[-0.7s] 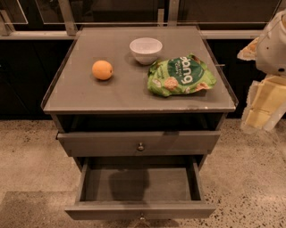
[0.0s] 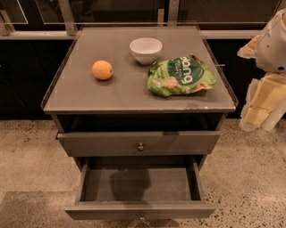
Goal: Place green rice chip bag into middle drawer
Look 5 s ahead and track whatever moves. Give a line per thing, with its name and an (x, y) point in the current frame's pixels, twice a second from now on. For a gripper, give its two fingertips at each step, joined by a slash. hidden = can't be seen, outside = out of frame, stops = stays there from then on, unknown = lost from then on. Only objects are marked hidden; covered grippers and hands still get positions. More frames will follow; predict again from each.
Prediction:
green rice chip bag: (180, 77) (180, 77) (180, 77) (180, 77) (179, 78) (179, 78) (178, 77) (178, 77) (178, 80) (170, 104) (162, 129)
robot gripper: (246, 128)/(238, 54) (222, 116)/(218, 56) (198, 104)/(197, 58) (179, 95)/(181, 61) (173, 92)/(175, 66) (169, 88)/(171, 68) (168, 86)/(171, 68) (168, 86)/(171, 68) (168, 88)/(171, 71) (159, 110)/(163, 93) (152, 134)/(156, 116)

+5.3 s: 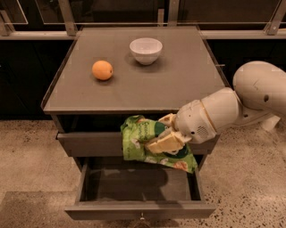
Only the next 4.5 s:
green rice chip bag: (157, 143) (165, 157) (173, 170) (184, 185) (190, 186) (183, 187) (176, 188) (170, 188) (168, 189) (167, 189)
robot gripper: (147, 147)/(152, 130) (155, 159)/(160, 143) (163, 171)/(168, 156) (174, 184)/(180, 171) (180, 185)/(185, 172) (173, 186)/(179, 174) (167, 187)/(172, 175) (161, 188)/(166, 177) (158, 188)/(163, 177) (157, 189)/(162, 177)

